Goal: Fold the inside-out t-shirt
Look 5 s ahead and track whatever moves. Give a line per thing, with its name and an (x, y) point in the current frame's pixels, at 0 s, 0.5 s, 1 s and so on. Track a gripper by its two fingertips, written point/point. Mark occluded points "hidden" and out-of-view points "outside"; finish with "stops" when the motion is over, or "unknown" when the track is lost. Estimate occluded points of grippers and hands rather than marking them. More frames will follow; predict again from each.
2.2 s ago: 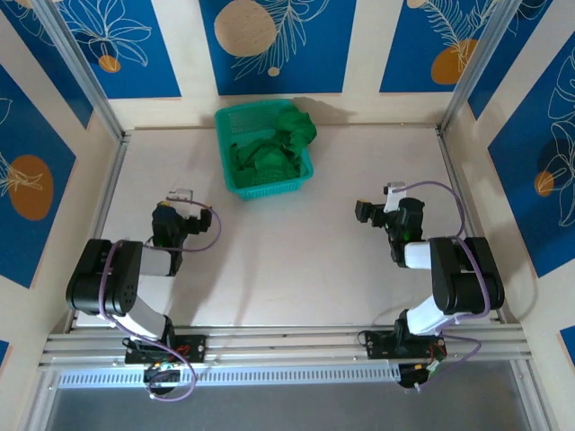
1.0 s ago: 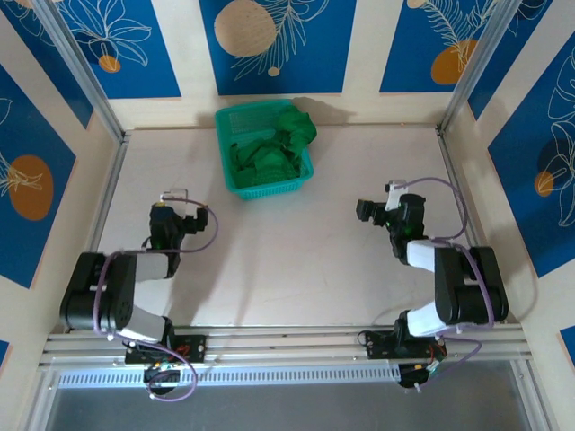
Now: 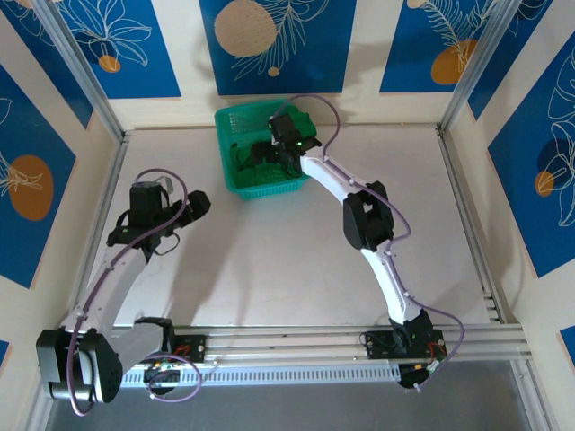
green t-shirt: (274, 152) (272, 148) (266, 129) (254, 165) (271, 212) (288, 258) stops
teal plastic basket: (263, 149) (263, 149) (263, 149) (263, 149) (265, 149) (266, 149) (333, 156) (395, 162) (397, 162) (416, 158) (431, 155)
robot's left gripper: (179, 215)/(204, 200) (190, 220)/(213, 206) (195, 211)/(216, 197) (196, 211)/(217, 196) (211, 223)/(231, 207) (227, 232)/(250, 221) (228, 232)/(251, 221) (233, 231)/(255, 219) (232, 239)/(254, 227) (232, 239)/(254, 227) (245, 234)/(269, 228)
robot's right gripper: (258, 155)/(285, 152) (269, 162)/(269, 162) (263, 87)/(264, 88) (267, 143)/(271, 140) (303, 199)/(320, 200) (309, 170)/(317, 172) (368, 188)/(374, 191) (404, 187)/(421, 198) (340, 176)/(358, 181) (387, 185)/(407, 189) (322, 191)/(341, 192)

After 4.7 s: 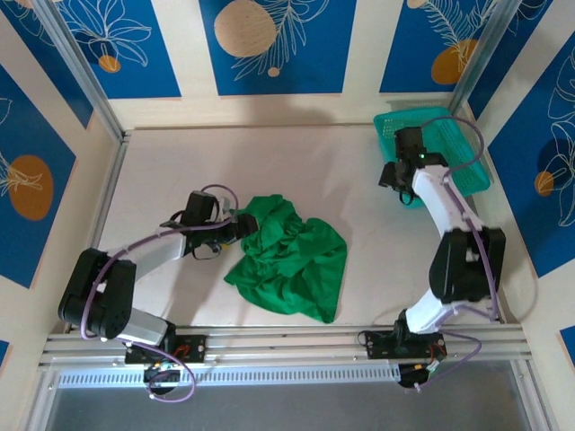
green t-shirt: (289, 261) (289, 261) (296, 256) (288, 240) (279, 223) (277, 220) (277, 220) (280, 218) (280, 226) stops
robot's left gripper: (235, 240)/(257, 229) (242, 241)/(263, 235) (263, 223)/(264, 223) (218, 146)/(218, 146) (210, 253)/(226, 245) (215, 288)/(232, 284) (218, 283)/(219, 283) (210, 238)/(211, 238) (197, 268)/(202, 266) (208, 289)/(229, 282) (218, 284)/(240, 282)
robot's right gripper: (390, 182)/(411, 187) (297, 237)/(314, 234) (314, 228)/(314, 228) (341, 128)/(341, 128) (343, 241)/(356, 244) (329, 257)/(347, 262) (328, 253)/(331, 254) (344, 199)/(347, 200) (320, 226)/(336, 228) (333, 255)/(349, 258) (333, 257)/(349, 260)

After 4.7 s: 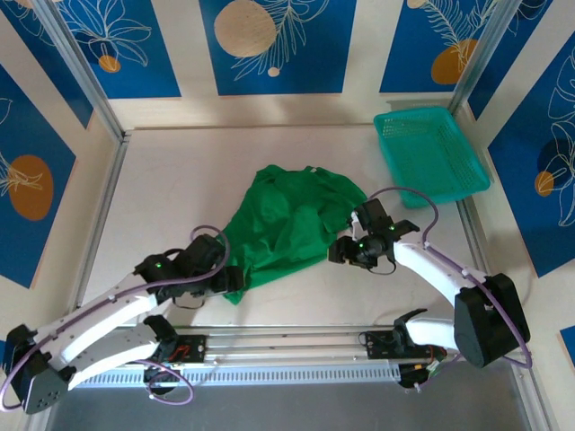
green t-shirt: (280, 227) (280, 227) (280, 227) (280, 226) (280, 226) (278, 204) (276, 177) (274, 161) (272, 186) (270, 212) (271, 227)
robot's left gripper: (215, 285)/(238, 281) (228, 290)/(251, 294) (229, 289)/(236, 288) (220, 268)/(220, 268) (213, 271)/(213, 271) (174, 197)/(175, 197) (165, 92)/(166, 92) (162, 66)/(162, 66) (95, 82)/(96, 82) (137, 70)/(138, 70) (189, 135)/(218, 132)
robot's right gripper: (333, 258)/(349, 261) (334, 257)/(349, 261) (335, 257)/(351, 261) (339, 243)/(352, 248) (333, 239)/(333, 239) (386, 200)/(386, 200) (368, 126)/(369, 126) (362, 66)/(362, 66) (398, 109)/(399, 109) (360, 110)/(360, 110) (339, 151)/(349, 157)

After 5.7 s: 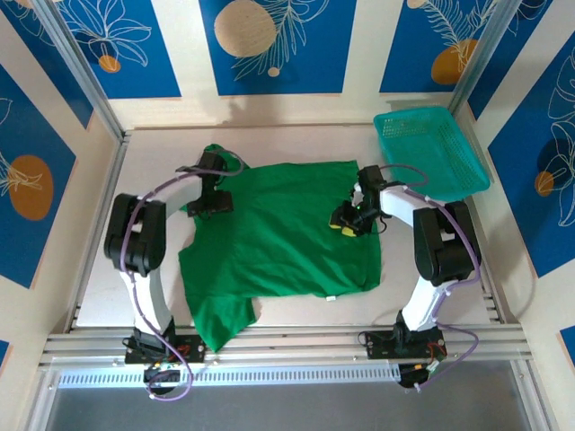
green t-shirt: (275, 237) (272, 240) (269, 243) (264, 240) (254, 226) (251, 221) (253, 223) (253, 221) (257, 215) stops
robot's left gripper: (199, 212)/(224, 209) (218, 156)/(235, 159) (213, 191)/(238, 188) (205, 212)/(221, 205) (223, 173)/(233, 169) (259, 171)/(276, 173) (196, 205)/(219, 201) (180, 214)/(200, 207) (179, 199)/(201, 190) (218, 188)/(245, 190) (246, 259)/(264, 270)
robot's right gripper: (333, 226)/(344, 231) (305, 245)/(316, 250) (316, 197)/(333, 202) (322, 202)/(335, 207) (321, 233)/(336, 235) (282, 250)/(298, 255) (287, 138)/(299, 144) (298, 156)/(308, 162) (337, 164)/(347, 173) (318, 209)/(332, 213) (325, 271)/(335, 279)

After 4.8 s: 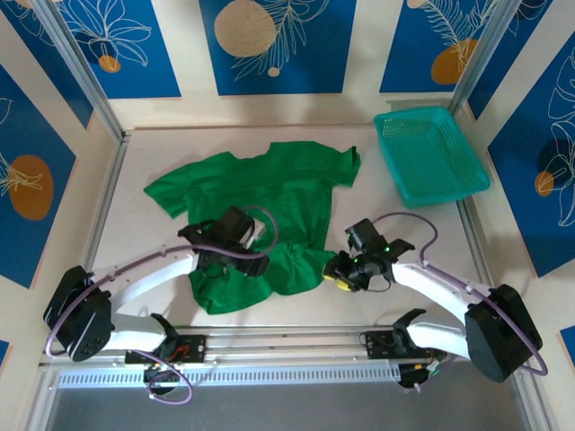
robot's left gripper: (241, 252)/(262, 263) (255, 263)/(271, 276) (260, 264)/(275, 277) (271, 263)/(286, 279) (286, 256)/(301, 275) (308, 250)/(324, 270) (319, 257)/(324, 262) (295, 265)/(299, 268) (279, 260)/(279, 261) (295, 245)/(296, 245) (295, 234)/(295, 235)
robot's right gripper: (328, 275)/(339, 281) (321, 265)/(330, 273) (332, 253)/(341, 260) (335, 257)/(338, 259) (338, 248)/(339, 248) (343, 248)/(343, 249) (346, 252)/(346, 252) (356, 248)/(356, 248) (362, 248)/(363, 248) (346, 252)/(346, 253) (314, 279)/(324, 274)

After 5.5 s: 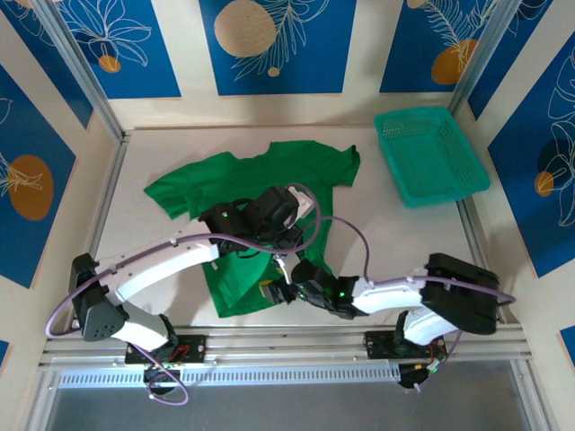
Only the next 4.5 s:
green t-shirt: (261, 218) (259, 220) (261, 223) (269, 231) (269, 249) (266, 265) (266, 267) (270, 266) (279, 263) (286, 260)
robot's left gripper: (293, 229)/(293, 230) (282, 217)/(282, 218) (278, 205)/(279, 205) (219, 176)/(219, 176) (200, 212)/(200, 212) (199, 239)/(216, 235) (248, 233)/(266, 237) (265, 244)/(266, 244) (213, 258)/(213, 258) (243, 243)/(262, 245)
robot's right gripper: (265, 281)/(280, 268) (254, 242)/(280, 229) (262, 232)/(273, 227) (276, 226)/(276, 226) (299, 201)/(299, 201) (305, 281)/(311, 274) (300, 261)/(315, 257) (298, 248)/(298, 248) (331, 252)/(331, 252) (305, 241)/(318, 237)

